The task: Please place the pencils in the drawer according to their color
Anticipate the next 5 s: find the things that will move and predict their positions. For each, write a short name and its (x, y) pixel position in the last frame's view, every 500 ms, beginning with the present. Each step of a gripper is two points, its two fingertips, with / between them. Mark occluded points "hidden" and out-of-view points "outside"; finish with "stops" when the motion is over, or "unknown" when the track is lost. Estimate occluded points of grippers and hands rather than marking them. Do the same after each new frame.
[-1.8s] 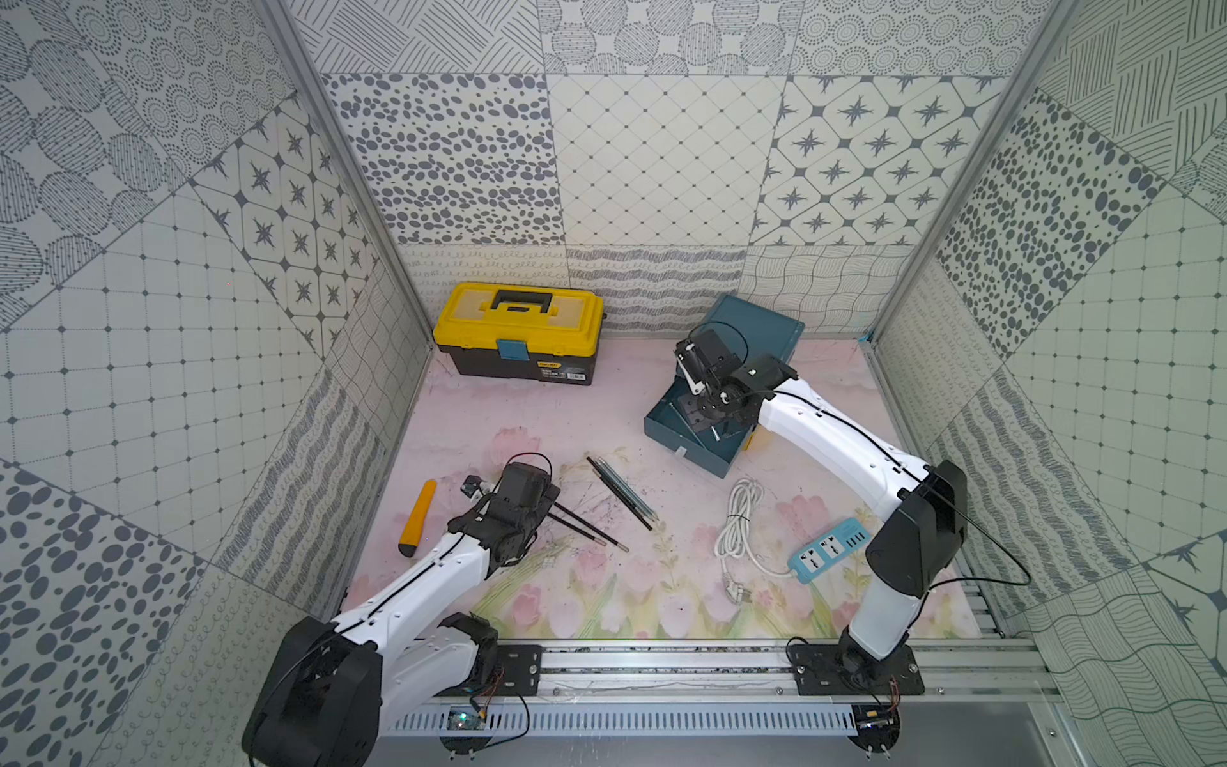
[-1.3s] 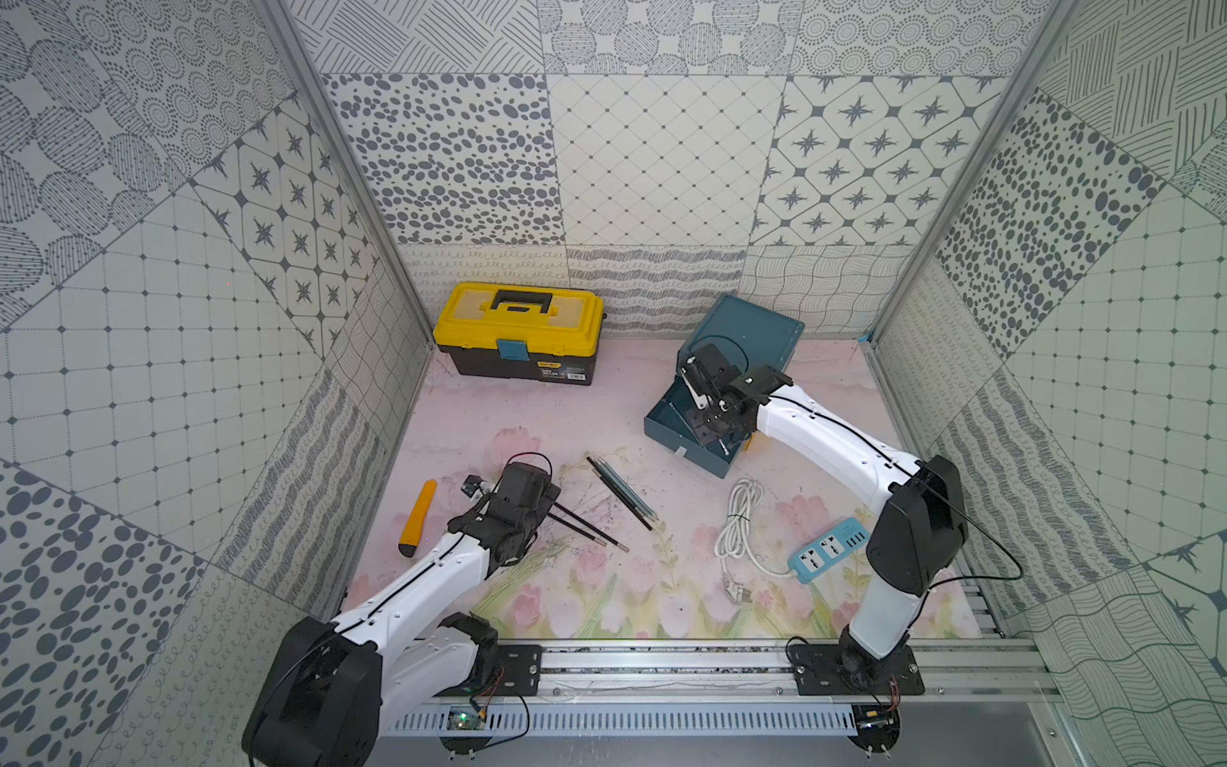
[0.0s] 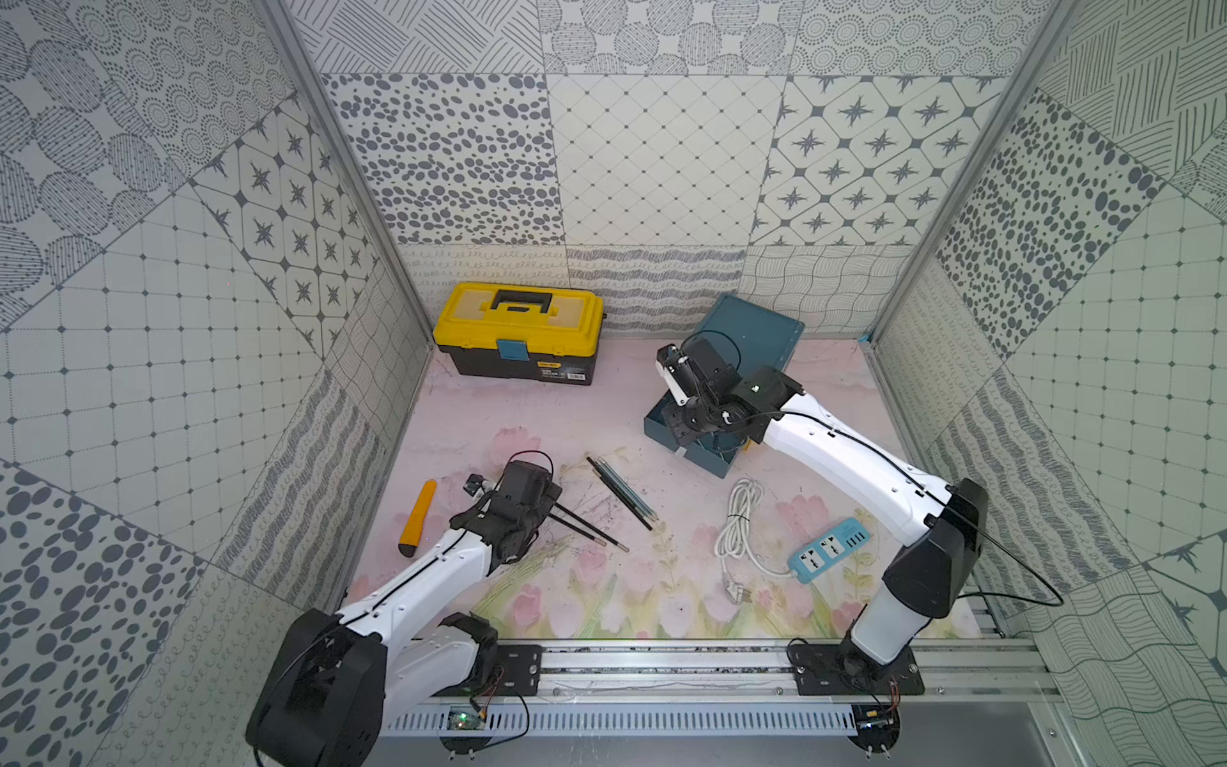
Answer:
right gripper: (684, 431)/(698, 424) (660, 459)/(673, 452) (635, 487)/(649, 480) (627, 497)/(640, 490) (628, 499)/(640, 491) (629, 500)/(640, 493) (630, 500)/(640, 493) stops

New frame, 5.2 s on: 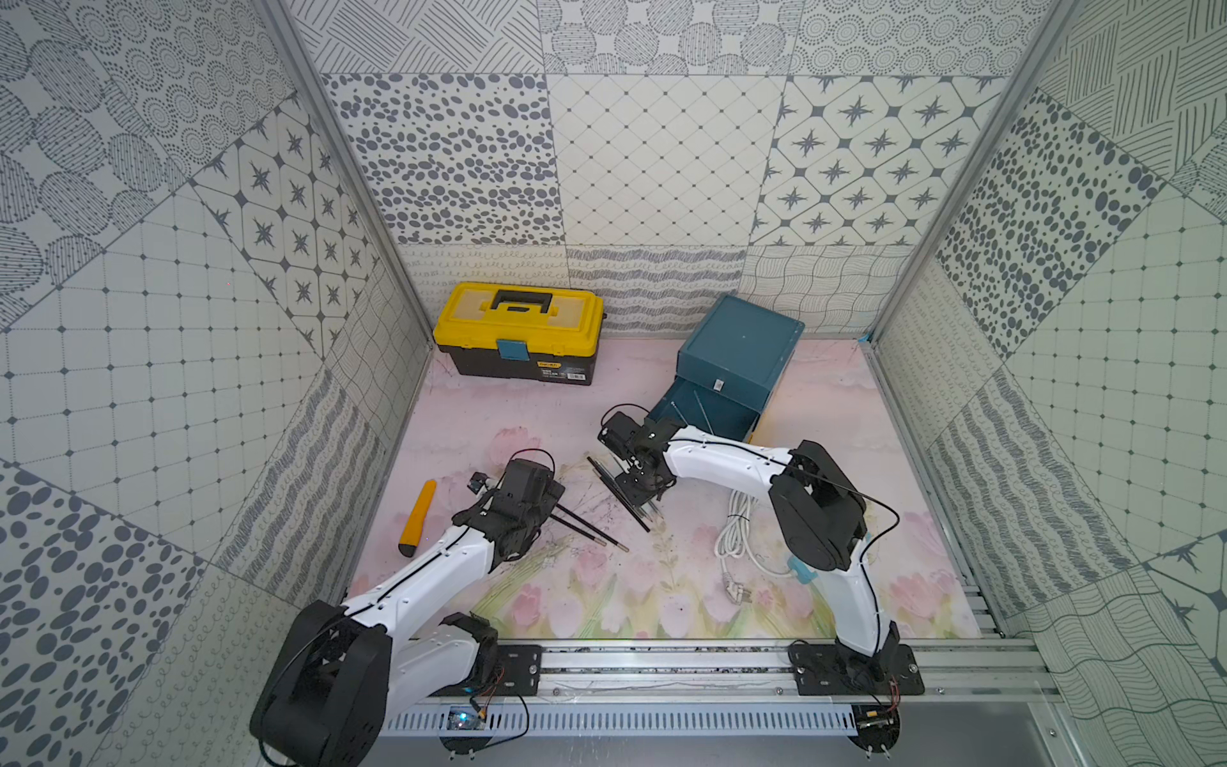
green pencil: (638, 485) (641, 470) (654, 449) (691, 427) (708, 422) (708, 423) (704, 424) (702, 424) (698, 425) (698, 426) hidden
right gripper: (642, 495)/(648, 491) (642, 478)/(648, 474) (654, 457)/(660, 453) (690, 432)/(696, 428) (708, 426)/(713, 422) (709, 428)/(714, 425) (707, 430)/(712, 426) (706, 431)/(711, 428) (702, 431)/(714, 424) (691, 431)/(704, 424) (642, 459)/(656, 451)

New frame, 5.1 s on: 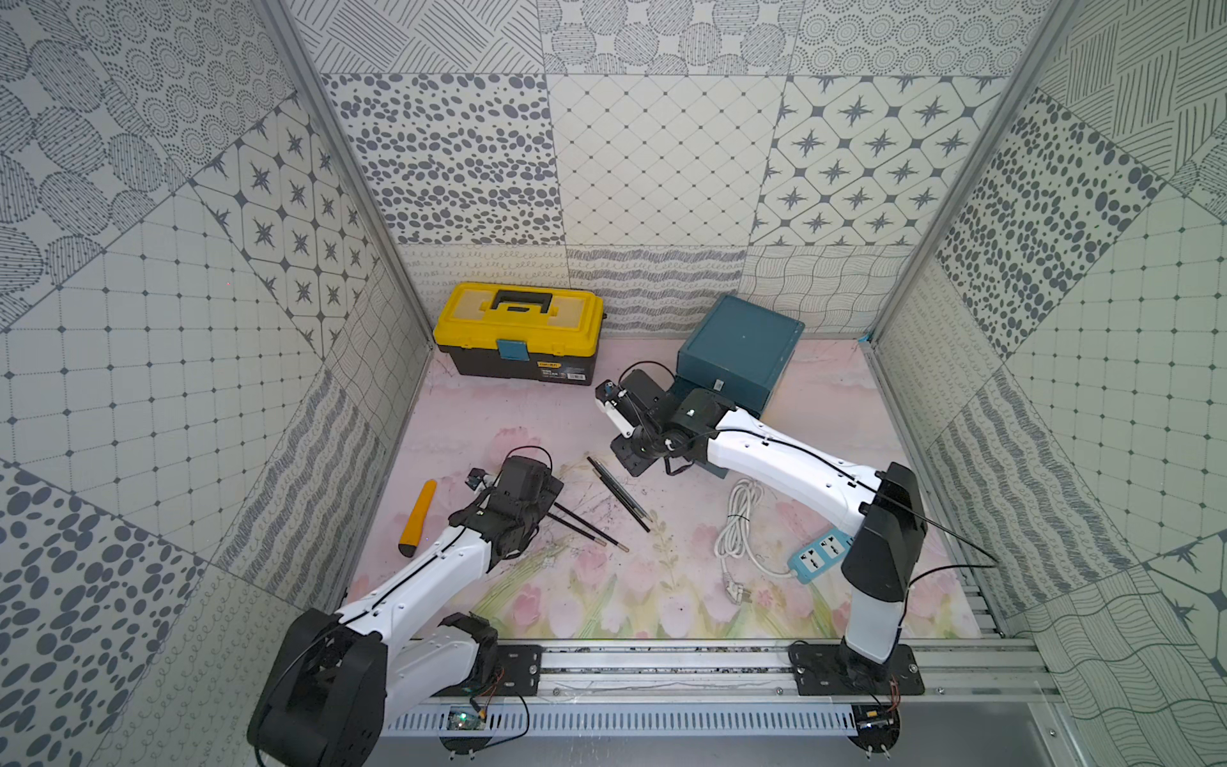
green pencil: (623, 491) (623, 491) (623, 491) (623, 491) (624, 490) (627, 488) (628, 487) (627, 485) (627, 477) (627, 467) (650, 428)
right gripper: (631, 466)/(644, 458) (616, 489)/(630, 481) (619, 497)/(633, 489) (620, 499)/(634, 492) (623, 500)/(635, 493) (629, 497)/(637, 492) (632, 494)/(638, 490) (631, 493)/(637, 489) (630, 485)/(636, 481) (629, 474)/(635, 470) (647, 434)/(652, 430)

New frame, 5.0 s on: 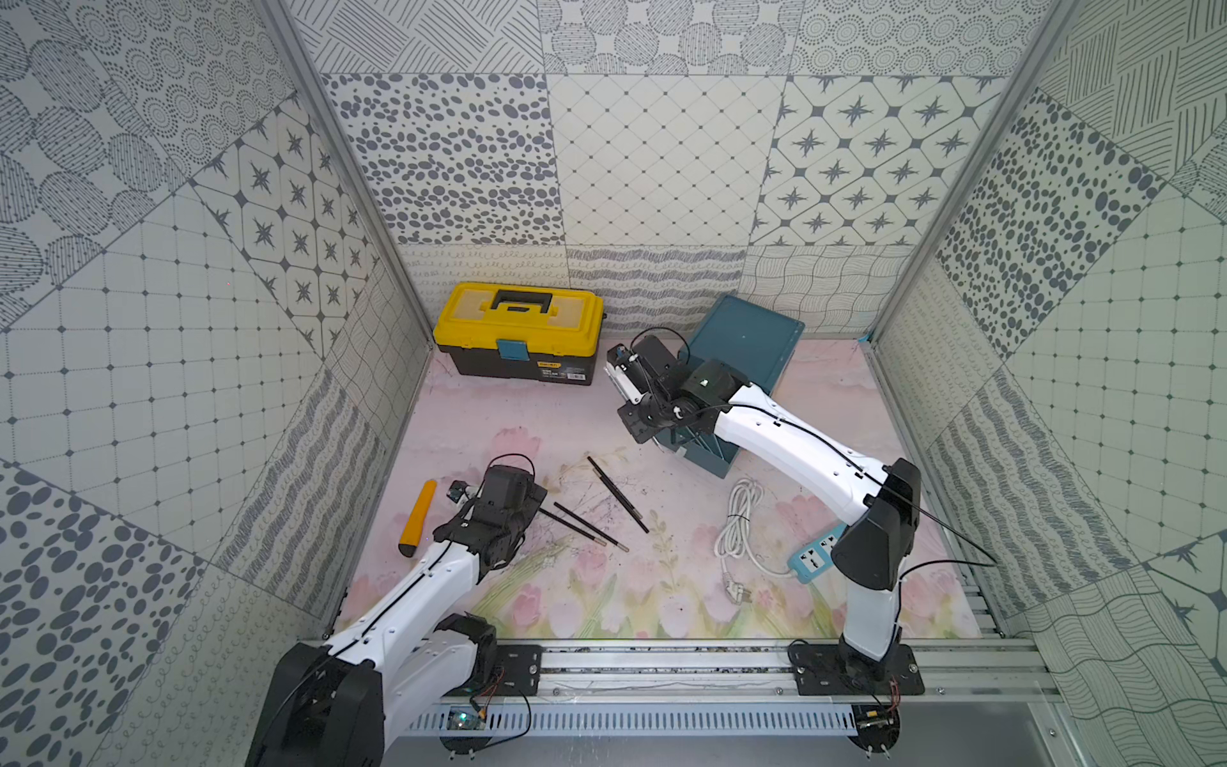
green pencil: (652, 426) (700, 414) (705, 421) (706, 423) (702, 424) (702, 424) (702, 424) (702, 423) (703, 419) (710, 409) hidden
teal drawer: (698, 426) (698, 426) (698, 426) (698, 426) (698, 426) (698, 426) (698, 426) (698, 425) (701, 424) (708, 416) (716, 407)
left gripper: (535, 504)/(527, 495) (535, 504)/(527, 495) (535, 504)/(527, 495) (535, 504)/(527, 495) (538, 501)/(530, 491) (568, 476)/(559, 464) (623, 472)/(618, 458) (658, 477)/(656, 462) (673, 466)/(670, 453) (686, 453)/(681, 442) (700, 439)/(694, 428)
right gripper: (648, 431)/(654, 428) (696, 412)/(702, 408) (701, 420)/(707, 416) (703, 423)/(709, 420) (701, 425)/(714, 417) (710, 420)/(722, 410) (731, 432)/(738, 411) (756, 437)/(758, 412) stops

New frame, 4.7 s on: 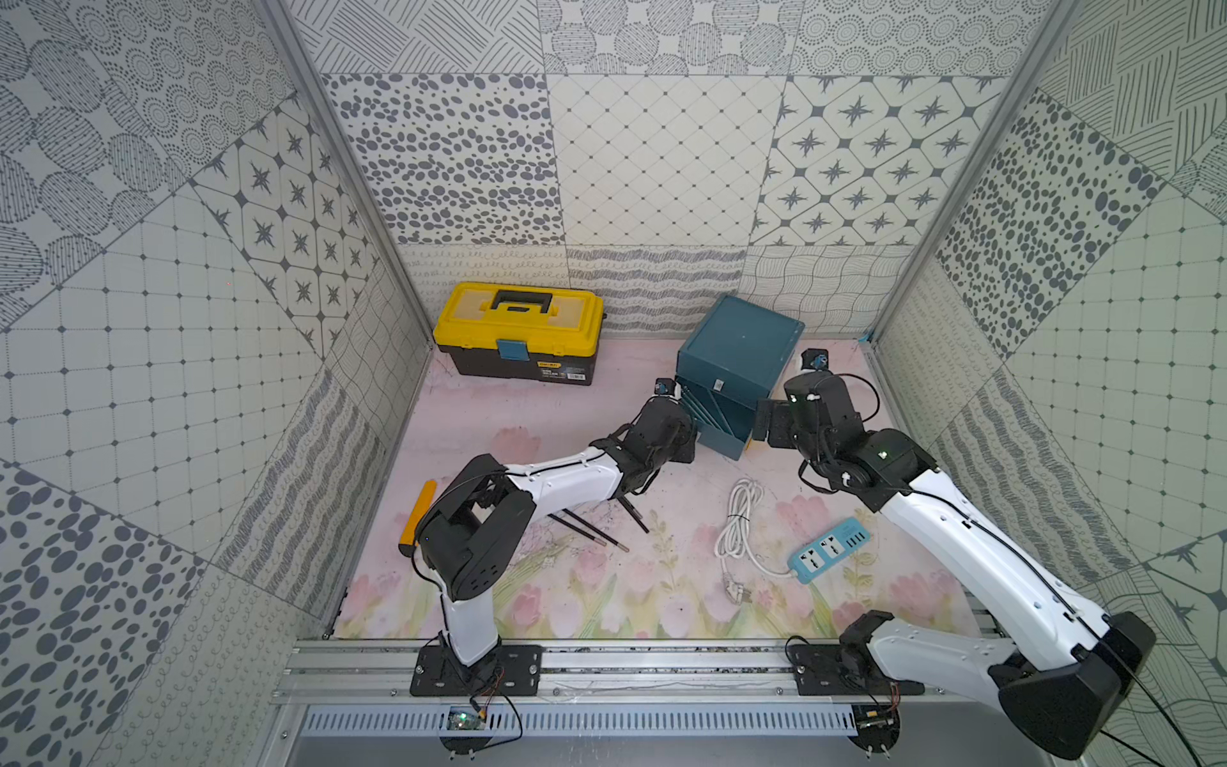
left gripper: (690, 449)/(684, 437) (705, 434)/(699, 423) (714, 424)/(708, 414) (708, 430)/(702, 417) (700, 439)/(692, 424) (709, 433)/(700, 420) (716, 427)/(706, 416) stops

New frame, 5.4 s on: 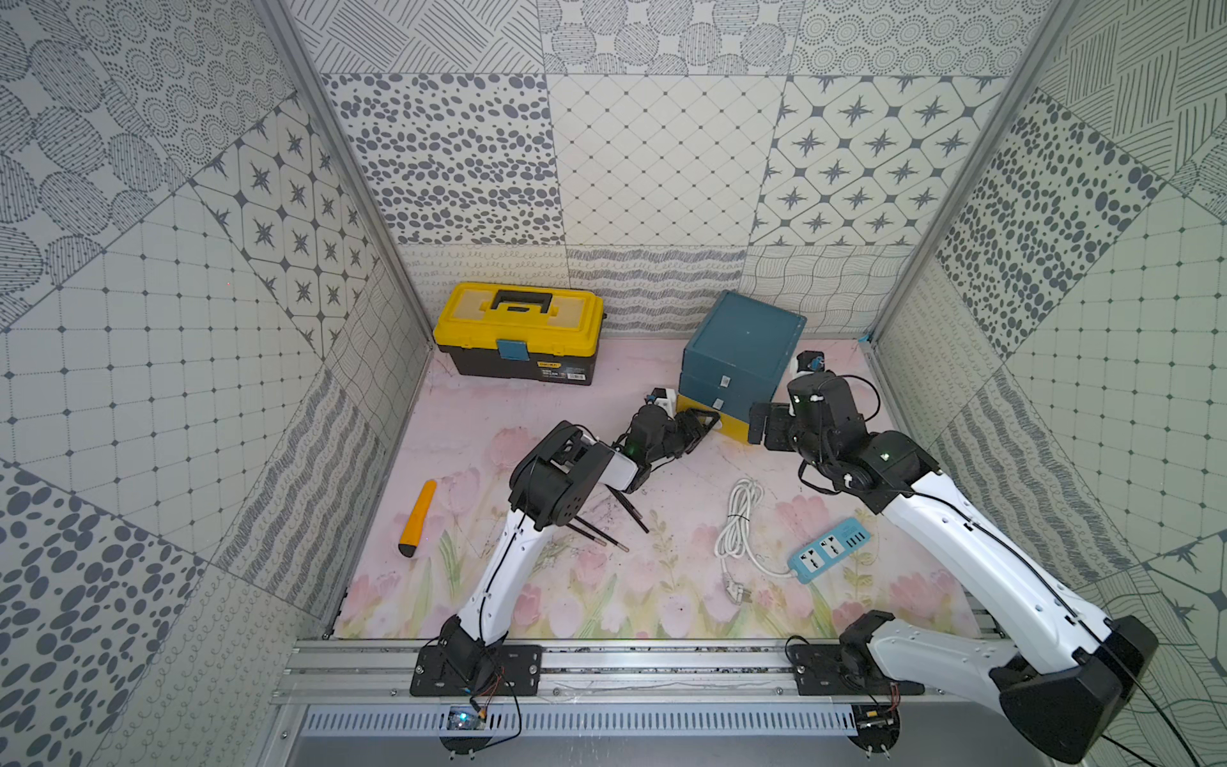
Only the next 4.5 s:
left gripper: (721, 420)/(715, 414) (717, 422)/(712, 416) (713, 423)/(709, 417) (706, 429)/(702, 422) (706, 426)/(701, 419) (710, 422)/(704, 415) (712, 422)/(707, 415) (710, 425)/(705, 419) (706, 430)/(701, 424) (701, 434)/(697, 429)

